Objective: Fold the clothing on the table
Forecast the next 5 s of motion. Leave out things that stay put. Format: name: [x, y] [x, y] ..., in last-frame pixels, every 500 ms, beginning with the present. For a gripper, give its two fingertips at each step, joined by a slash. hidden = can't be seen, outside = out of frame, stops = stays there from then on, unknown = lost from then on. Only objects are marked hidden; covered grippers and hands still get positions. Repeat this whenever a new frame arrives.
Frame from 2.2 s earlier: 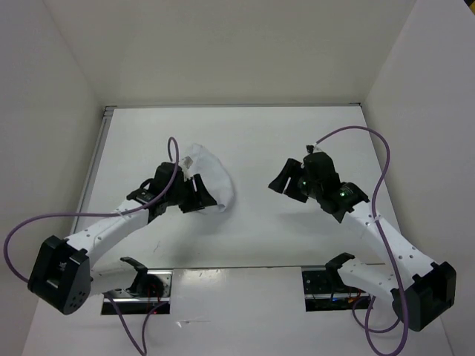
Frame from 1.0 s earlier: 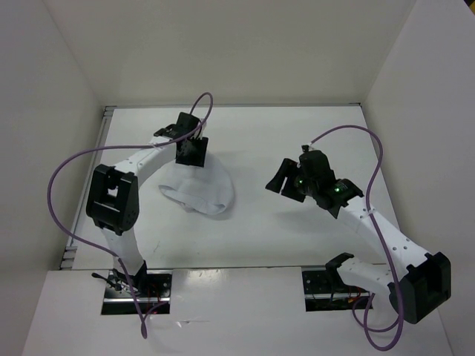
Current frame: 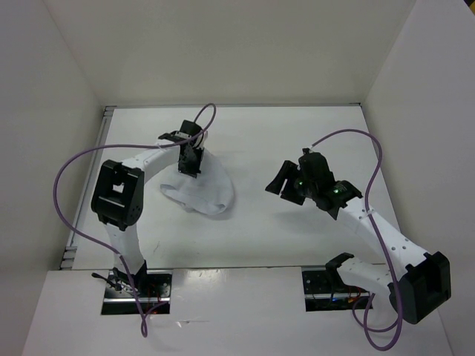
white cloth: [199, 183] [231, 159] [254, 154] [246, 182] [242, 186] [240, 186] [240, 186] [240, 186] [239, 187] [242, 193] [245, 199]
robot's left gripper: [196, 176]/[196, 176] [246, 125]/[246, 125] [233, 122]/[233, 122] [202, 199]/[202, 199] [200, 194]/[200, 194] [199, 194]/[199, 194] [198, 194]/[198, 194] [197, 194]/[197, 194] [202, 186]/[202, 186] [204, 197]/[212, 193] [201, 206]/[204, 204]
robot's right gripper: [267, 188]/[280, 195] [273, 185]/[286, 192] [286, 182]/[297, 191] [279, 186]/[291, 193] [272, 191]/[279, 193] [269, 193]/[276, 195] [267, 195]/[272, 196] [269, 198]/[269, 198] [276, 182]/[276, 182] [276, 208]/[276, 208] [276, 212]/[276, 212]

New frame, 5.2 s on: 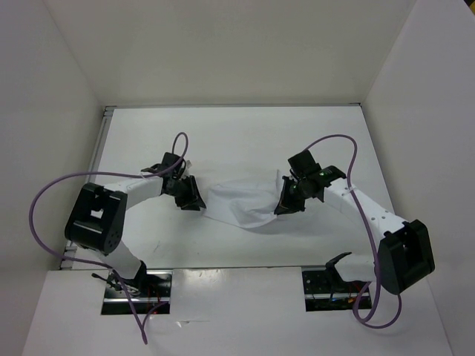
white cloth: [246, 202] [245, 186] [244, 170] [245, 185] [246, 194] [244, 186] [247, 144] [244, 169] [241, 189] [240, 188] [240, 183]
robot's left gripper: [201, 209]/[205, 207] [218, 209]/[218, 209] [208, 178]/[208, 178] [207, 205]/[207, 205] [208, 205]/[208, 205] [210, 203]/[210, 203] [212, 107]/[212, 107] [206, 193]/[206, 193] [206, 189]/[206, 189] stops
robot's right gripper: [276, 212]/[276, 212] [277, 214]/[277, 214] [280, 177]/[280, 177] [276, 224]/[276, 225] [270, 229]/[275, 231] [274, 213]/[274, 213] [290, 129]/[290, 129] [277, 207]/[277, 207] [273, 212]/[276, 213] [270, 213]/[273, 214] [279, 190]/[283, 191]

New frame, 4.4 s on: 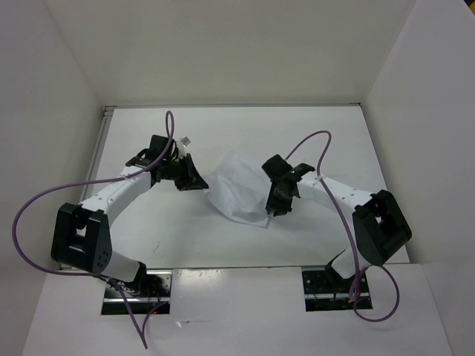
white cloth: [240, 189] [240, 184] [240, 181] [239, 182] [239, 181] [238, 179] [251, 147] [261, 130] [256, 130] [257, 169] [259, 179]
robot's left gripper: [207, 186]/[207, 186] [207, 188]/[207, 188] [208, 190]/[208, 190] [208, 191]/[208, 191] [208, 191]/[208, 191] [209, 192]/[209, 192] [214, 137]/[214, 137] [206, 110]/[206, 110] [208, 80]/[208, 80] [216, 197]/[216, 197] [213, 228]/[213, 228]
robot's right gripper: [270, 213]/[274, 214] [279, 192]/[282, 192] [275, 200]/[282, 203] [271, 207]/[277, 209] [271, 203]/[277, 205] [270, 199]/[270, 199] [293, 119]/[293, 119] [318, 118]/[318, 118] [322, 92]/[322, 92] [291, 204]/[291, 204] [289, 238]/[289, 238]

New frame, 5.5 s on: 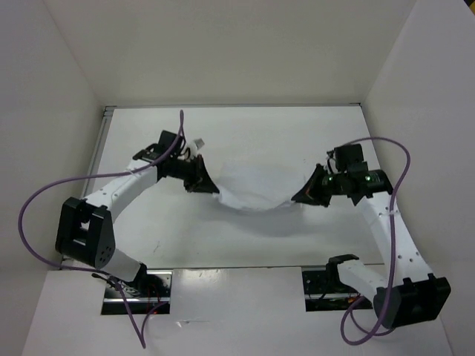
white cloth: [260, 188] [255, 172] [243, 201] [233, 212] [244, 191] [256, 169] [255, 169] [254, 172] [255, 174] [254, 176] [254, 181]
robot's left gripper: [218, 192]/[218, 192] [212, 158]/[212, 158] [191, 180]/[191, 180] [214, 164]/[214, 164] [223, 132]/[223, 132] [222, 170]/[222, 170] [221, 167]/[221, 167] [218, 176]/[218, 176] [219, 180]/[219, 180] [218, 177]/[218, 177] [218, 189]/[218, 189]
robot's right gripper: [293, 199]/[293, 199] [298, 157]/[298, 157] [301, 198]/[301, 198] [282, 159]/[282, 159] [294, 143]/[294, 143] [298, 156]/[298, 156] [296, 169]/[296, 169] [292, 181]/[292, 181] [294, 184]/[294, 184] [296, 179]/[296, 179] [297, 185]/[297, 185]

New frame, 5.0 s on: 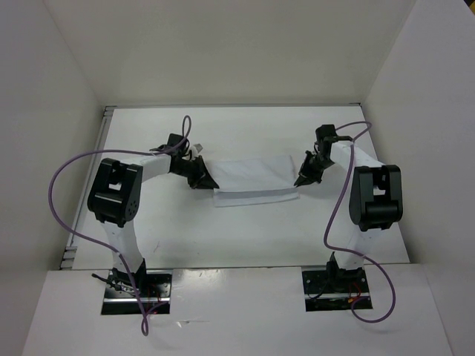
robot's left gripper: [218, 188]/[218, 188] [220, 206]/[222, 204] [213, 204]/[219, 200] [227, 173]/[227, 173] [220, 183]/[220, 183] [214, 168]/[221, 165] [214, 158]/[223, 154] [216, 159]/[224, 154] [244, 160]/[244, 159] [247, 167]/[247, 167] [251, 168]/[251, 168]
robot's right gripper: [297, 185]/[297, 185] [298, 194]/[298, 194] [301, 183]/[310, 187] [296, 176]/[305, 180] [293, 174]/[302, 178] [289, 169]/[298, 173] [291, 177]/[299, 181] [290, 186]/[293, 187] [286, 187]/[286, 187] [286, 186]/[286, 186] [284, 183]/[284, 183]

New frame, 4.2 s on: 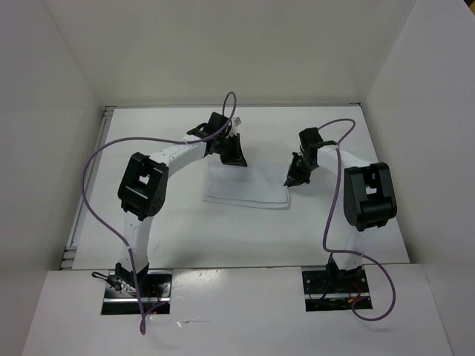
white cloth: [246, 183] [247, 184] [247, 185] [247, 185] [246, 185] [240, 187] [234, 187] stops
robot's left gripper: [246, 165]/[246, 165] [249, 169]/[249, 169] [253, 168]/[253, 168] [247, 166]/[247, 166] [207, 169]/[207, 169] [208, 181]/[208, 181] [211, 181]/[211, 181] [211, 181]/[211, 181] [212, 182]/[212, 182] [211, 182]/[211, 182] [206, 160]/[206, 160]
robot's right gripper: [286, 185]/[286, 185] [285, 186]/[285, 186] [278, 168]/[278, 168] [275, 166]/[275, 166] [275, 167]/[275, 167] [255, 174]/[255, 174] [234, 176]/[234, 176] [226, 176]/[226, 176] [220, 177]/[220, 177] [212, 178]/[215, 179] [220, 150]/[220, 150]

